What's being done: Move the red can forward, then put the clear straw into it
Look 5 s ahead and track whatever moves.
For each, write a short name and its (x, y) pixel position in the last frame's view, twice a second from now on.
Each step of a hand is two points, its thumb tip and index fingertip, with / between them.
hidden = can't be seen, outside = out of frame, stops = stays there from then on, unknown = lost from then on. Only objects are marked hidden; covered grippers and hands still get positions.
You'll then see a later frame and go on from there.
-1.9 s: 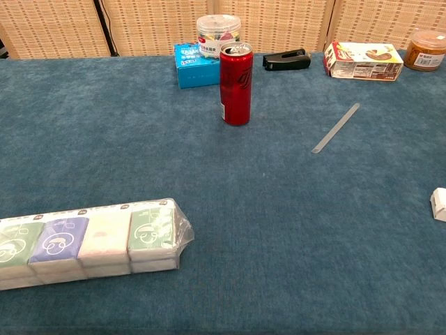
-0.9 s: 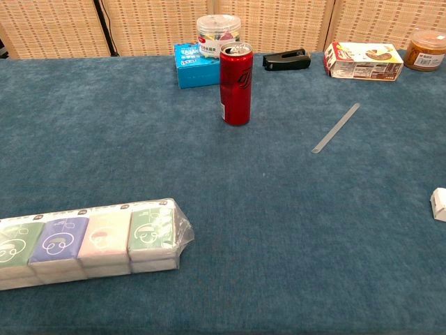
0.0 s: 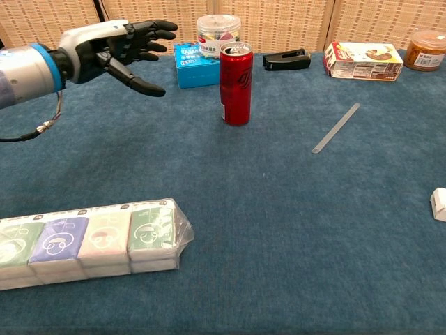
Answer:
red can: (236, 84) (236, 84) (236, 84) (236, 84) (236, 84) (240, 82) (242, 85) (252, 100) (252, 117) (259, 143) (256, 149)
left robot hand: (164, 93)/(176, 27) (205, 91)/(209, 35) (224, 94)/(224, 43) (233, 99)/(232, 52) (230, 89)/(233, 57) (229, 87)/(236, 57) (231, 88)/(238, 60) (239, 102)/(249, 73) (236, 119)/(252, 89) (242, 145)/(255, 114) (240, 154)/(250, 124)

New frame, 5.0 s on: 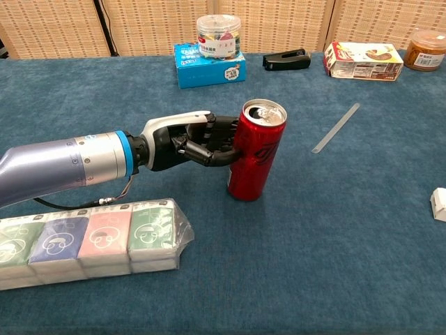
clear straw: (336, 128) (336, 128) (336, 128) (336, 128) (336, 128) (336, 128) (336, 128) (336, 128) (336, 128) (336, 128) (348, 133)
left robot hand: (240, 154)/(250, 124) (233, 158)/(237, 116) (209, 135)/(223, 88) (141, 80)/(166, 16) outside outside outside outside outside outside outside
right robot hand: outside outside outside outside outside (445, 70)/(429, 19) (386, 91)/(357, 37) (331, 109)/(295, 54) (309, 128)/(270, 79) (310, 139)/(268, 95) (332, 145)/(283, 104)

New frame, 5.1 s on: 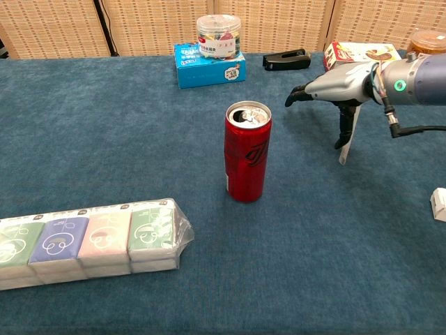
clear straw: (351, 134) (357, 135) (358, 135) (358, 135) (358, 135) (358, 135) (358, 135) (350, 136) (314, 146) (298, 150) (297, 150)
right robot hand: (337, 147)/(286, 105) (370, 138)/(311, 96) (399, 91)/(354, 43) (394, 95)/(359, 47) (393, 103)/(362, 55) (388, 112)/(360, 64) (372, 118)/(347, 71) (346, 121)/(319, 74) (313, 127)/(281, 77) (295, 132)/(265, 81) (286, 147)/(254, 95)

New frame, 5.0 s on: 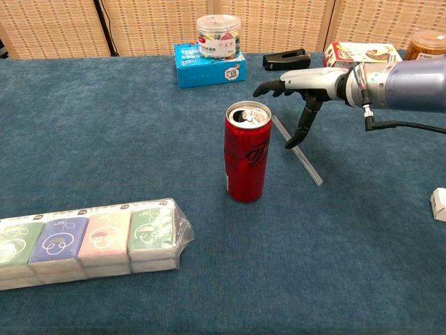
clear straw: (297, 150) (297, 150) (297, 150) (298, 150) (298, 151) (318, 144) (339, 135) (347, 130) (356, 125) (361, 122) (360, 124)
right robot hand: (286, 147)/(254, 95) (300, 159)/(261, 104) (307, 169)/(269, 110) (301, 171)/(266, 112) (302, 172)/(269, 119) (331, 167)/(285, 117) (353, 159)/(305, 113) (368, 150)/(318, 105) (376, 143)/(328, 98) (359, 130)/(330, 85) (349, 115)/(337, 88)

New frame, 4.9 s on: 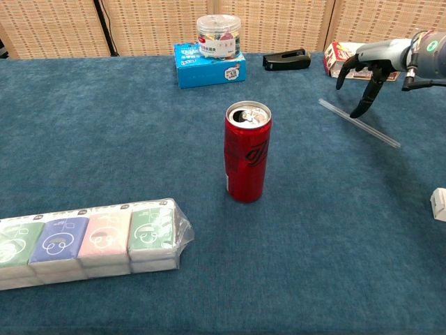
clear straw: (360, 124) (360, 124) (360, 124) (360, 124) (360, 124) (360, 122) (365, 119) (355, 101) (361, 64) (391, 31) (385, 10)
right robot hand: (352, 116)/(338, 88) (337, 114)/(334, 89) (328, 116)/(329, 96) (329, 114)/(330, 99) (330, 114)/(330, 102) (332, 114)/(332, 105) (334, 115)/(334, 107) (328, 96)/(327, 88) (339, 54)/(335, 47) (368, 3)/(366, 0) outside

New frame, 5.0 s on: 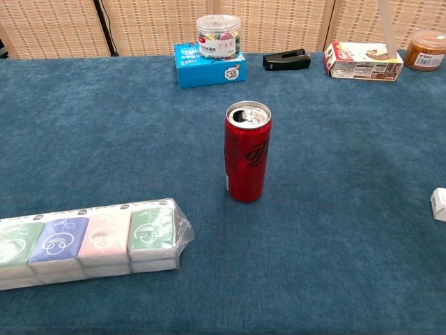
clear straw: (385, 10) (341, 20) (310, 17) (275, 20) (243, 30) (225, 29) (211, 34) (204, 39) (205, 42) (210, 46) (213, 50)
right robot hand: outside (318, 0)/(317, 0) outside outside (221, 0)/(220, 0) (213, 0)/(213, 0) (198, 0)/(197, 0) (189, 0)/(188, 0) (187, 0)/(187, 0) (192, 0)/(192, 0) (195, 0)/(195, 0)

